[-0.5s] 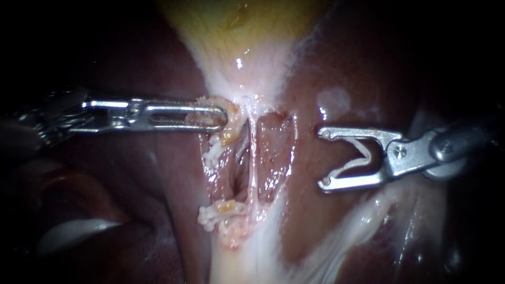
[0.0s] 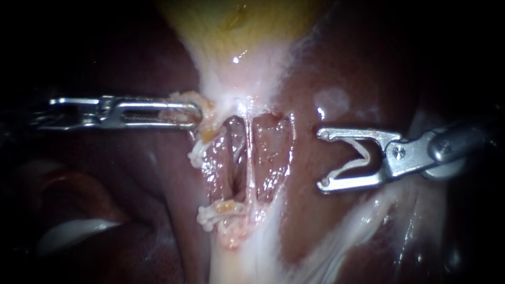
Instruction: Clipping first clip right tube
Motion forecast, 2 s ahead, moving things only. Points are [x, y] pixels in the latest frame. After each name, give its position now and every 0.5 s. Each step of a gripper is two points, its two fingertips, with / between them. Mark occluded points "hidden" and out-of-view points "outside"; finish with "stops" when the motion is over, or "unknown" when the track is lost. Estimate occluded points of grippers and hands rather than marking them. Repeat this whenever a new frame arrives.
white surgical clip: [347, 158] [330, 164] [286, 178] [271, 178] [257, 178]
cut duct stump: [195, 113] [175, 101] stops
white surgical clip: [202, 149] [186, 138] stops
left gripper: [201, 115]/[198, 118] [182, 102]/[179, 105] stops
right gripper: [318, 133]/[319, 188] [303, 140]/[302, 191] [260, 158]/[258, 200] [245, 164]/[243, 193] [229, 171]/[228, 186]

